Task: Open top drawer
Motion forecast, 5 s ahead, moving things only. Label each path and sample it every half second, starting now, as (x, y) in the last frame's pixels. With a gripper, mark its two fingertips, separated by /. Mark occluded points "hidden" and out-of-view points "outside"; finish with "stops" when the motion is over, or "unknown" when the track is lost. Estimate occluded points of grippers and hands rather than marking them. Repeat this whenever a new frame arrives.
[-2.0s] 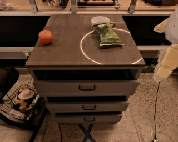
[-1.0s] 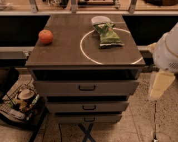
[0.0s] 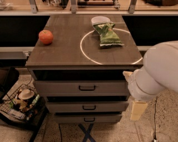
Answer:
robot gripper: (123, 73)/(134, 119) (115, 80)/(125, 124) (114, 80)/(123, 123) (106, 81)/(114, 123) (100, 82)/(108, 122) (95, 83)/(103, 122) (90, 84)/(98, 121) (88, 84)/(96, 121) (85, 85)/(94, 120) (86, 89)/(91, 112) (86, 93)/(88, 104)

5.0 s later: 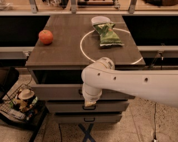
gray top drawer: (86, 85) (86, 88) (86, 88) (86, 90) (86, 91) stops
robot gripper: (86, 93)/(88, 104) (85, 96)/(87, 103) (85, 97)/(86, 103) (85, 100)/(86, 106) (86, 102)/(87, 108) (88, 101)/(89, 107) (93, 98)/(94, 102) (97, 91)/(99, 95) (100, 85)/(102, 88) (102, 82)/(104, 85) (105, 81)/(107, 84)

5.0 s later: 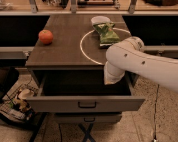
gray top drawer: (86, 92) (86, 92) (86, 92) (86, 93) (86, 94) (86, 97) (86, 98) (86, 100) (86, 102) (86, 105) (86, 109)
robot gripper: (105, 81)/(107, 84) (107, 85)/(109, 87) (110, 88)/(112, 91) (112, 96)/(114, 99) (112, 97)/(114, 100) (113, 102)/(114, 104) (113, 102)/(115, 105) (113, 106)/(115, 109) (113, 111)/(115, 114) (114, 115)/(116, 118) (114, 122)/(116, 125)

